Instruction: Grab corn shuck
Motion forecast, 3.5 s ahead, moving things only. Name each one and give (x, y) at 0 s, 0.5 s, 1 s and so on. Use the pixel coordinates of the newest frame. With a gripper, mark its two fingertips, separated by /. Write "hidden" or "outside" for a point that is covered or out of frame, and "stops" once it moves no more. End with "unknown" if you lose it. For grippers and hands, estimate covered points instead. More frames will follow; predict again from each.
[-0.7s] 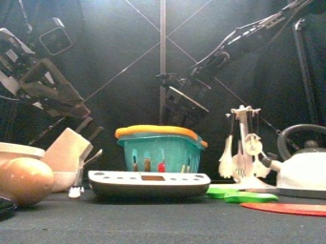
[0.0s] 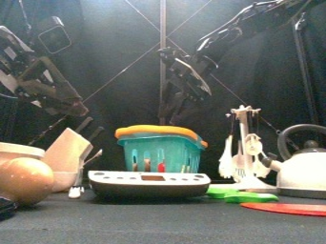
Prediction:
left gripper: (88, 111)/(84, 115) (87, 108)/(84, 113) (88, 102)/(86, 109) (89, 89)/(91, 102) (94, 87)/(95, 101) (103, 86)/(103, 99) (105, 86)/(104, 99) (99, 93)/(99, 105)
right gripper: (161, 123)/(172, 124) (188, 122)/(194, 123) (220, 138)/(229, 139) (261, 177)/(282, 178) (256, 189)/(272, 192) (243, 192)/(256, 196) (232, 193)/(242, 201) (241, 193)/(250, 202)

